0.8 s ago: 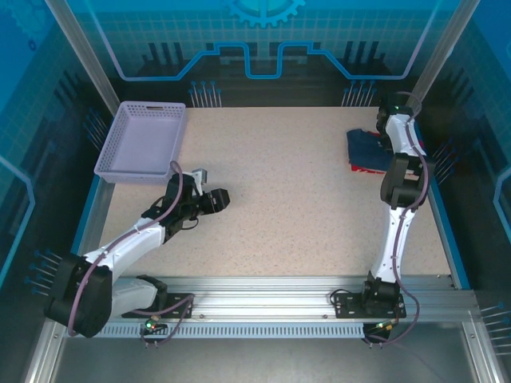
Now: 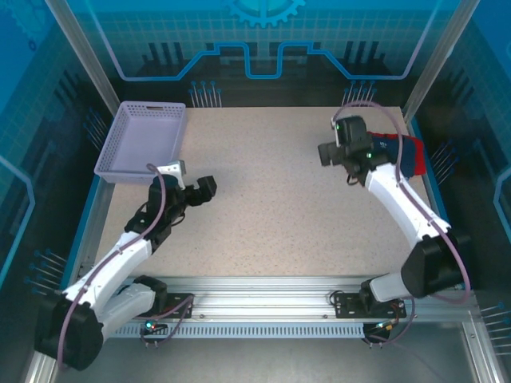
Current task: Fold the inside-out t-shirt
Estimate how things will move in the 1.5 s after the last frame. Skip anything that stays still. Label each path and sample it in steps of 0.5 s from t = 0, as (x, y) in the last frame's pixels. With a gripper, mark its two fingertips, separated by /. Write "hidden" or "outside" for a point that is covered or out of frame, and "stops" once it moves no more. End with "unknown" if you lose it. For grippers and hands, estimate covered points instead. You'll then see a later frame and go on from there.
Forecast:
robot's left gripper: (185, 184)/(210, 179) (163, 190)/(191, 188) (162, 180)/(189, 179) (163, 179)/(190, 178)
robot's right gripper: (329, 150)/(360, 143) (336, 190)/(363, 187) (335, 177)/(362, 175) (334, 177)/(361, 175)

